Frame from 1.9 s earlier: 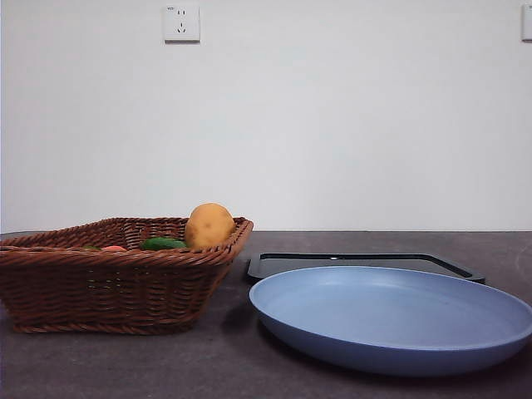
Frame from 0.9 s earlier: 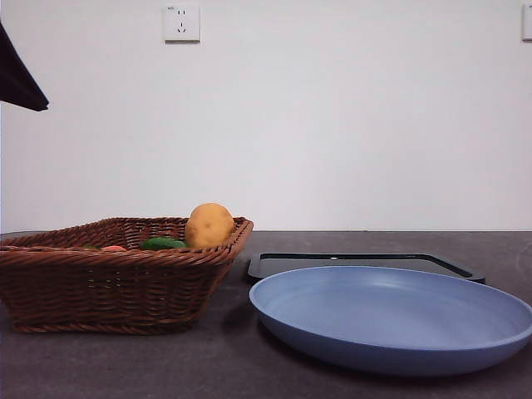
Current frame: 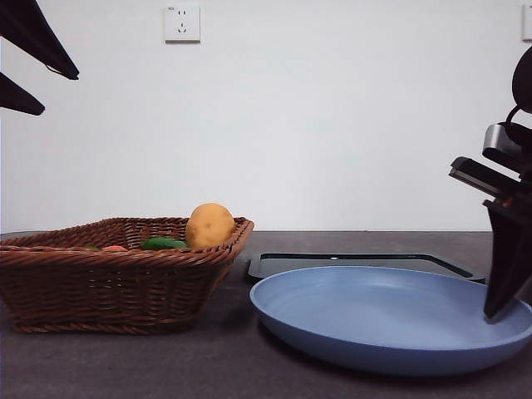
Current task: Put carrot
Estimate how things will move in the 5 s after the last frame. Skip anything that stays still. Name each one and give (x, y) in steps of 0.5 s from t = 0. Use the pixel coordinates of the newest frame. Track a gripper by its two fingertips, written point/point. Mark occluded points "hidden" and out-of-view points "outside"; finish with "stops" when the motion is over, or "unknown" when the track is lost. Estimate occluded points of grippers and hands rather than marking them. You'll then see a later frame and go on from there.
carrot with green leaves: (123, 256) (123, 256) (123, 256) (127, 252) (155, 202) (242, 145) (347, 168) (346, 219) (387, 200) (351, 223) (348, 244)
blue plate: (391, 319) (394, 274) (395, 248) (395, 248) (394, 245) (393, 242) (392, 242) (389, 244) (402, 223) (357, 237) (353, 257)
yellow potato: (210, 229) (210, 229) (210, 229) (211, 223) (205, 221) (196, 231) stops
green pepper: (170, 247) (170, 247) (170, 247) (175, 242) (172, 240) (155, 246) stops
left gripper: (77, 76)/(42, 111) (108, 93)/(57, 137) (134, 206)/(72, 222) (152, 255)/(102, 258) (185, 201)/(143, 201) (285, 137)/(231, 137) (399, 160)/(350, 157) (402, 226)/(348, 215) (337, 41)/(290, 73) outside outside
right gripper: (488, 317)/(503, 328) (500, 266)/(512, 281) (498, 243)/(512, 257) (498, 243)/(511, 257) (495, 240)/(509, 254) (493, 238)/(506, 252) (492, 239)/(506, 253) (493, 243)/(506, 256) (498, 220)/(510, 229) (429, 233)/(440, 238) (414, 254)/(433, 262)

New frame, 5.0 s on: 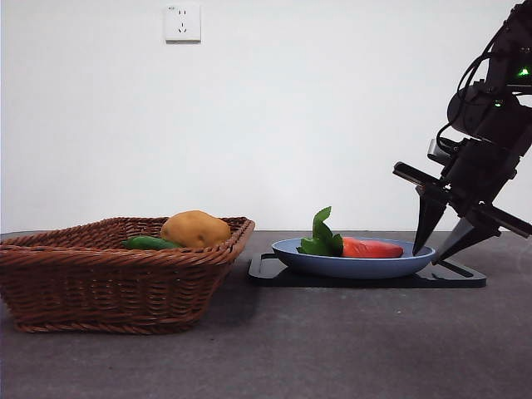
left gripper: outside outside (129, 62)/(125, 61) (35, 42)/(32, 44) outside outside outside outside outside outside outside
right gripper: (414, 255)/(433, 263) (432, 177)/(453, 185) (453, 95)/(457, 97) (476, 56)/(479, 63) (498, 67)/(500, 76) (498, 68)/(500, 77) (498, 68)/(500, 77) (498, 68)/(500, 77) (498, 68)/(500, 77) (498, 68)/(500, 77) outside

